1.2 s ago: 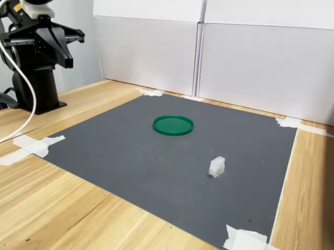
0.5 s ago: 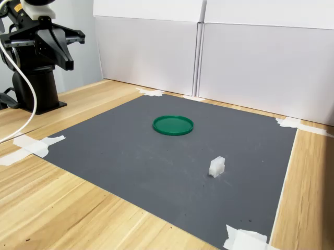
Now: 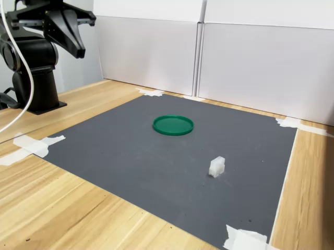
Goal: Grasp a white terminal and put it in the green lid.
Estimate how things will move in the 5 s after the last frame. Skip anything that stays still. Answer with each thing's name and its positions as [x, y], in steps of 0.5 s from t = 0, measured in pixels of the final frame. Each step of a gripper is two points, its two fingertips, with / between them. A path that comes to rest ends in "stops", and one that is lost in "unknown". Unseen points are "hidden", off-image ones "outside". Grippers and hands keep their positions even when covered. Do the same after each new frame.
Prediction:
white terminal block: [217, 167] [217, 167] [217, 167] [217, 167] [217, 167] [217, 167] [217, 167] [217, 167] [215, 160] [207, 126] [199, 93]
black robot gripper: [78, 57]/[82, 57] [128, 44]/[132, 43] [173, 65]/[176, 63] [196, 94]/[197, 90] [210, 115]/[210, 109] [224, 135]/[223, 128] [226, 160]/[224, 148] [224, 172]/[222, 160] [219, 172]/[218, 161] [210, 136]/[207, 128] [200, 99]/[197, 95]

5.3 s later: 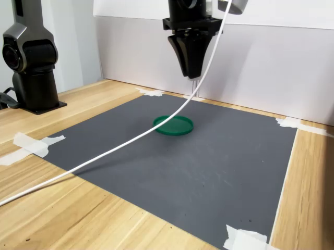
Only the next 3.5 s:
white terminal block: [194, 72] [175, 94] [172, 109] [171, 114] [170, 117] stops
black robot gripper: [195, 78]/[190, 75] [175, 99]/[172, 96] [172, 114]/[169, 111] [178, 79]/[175, 76] [185, 32]/[182, 29] outside outside [74, 29]/[79, 29]

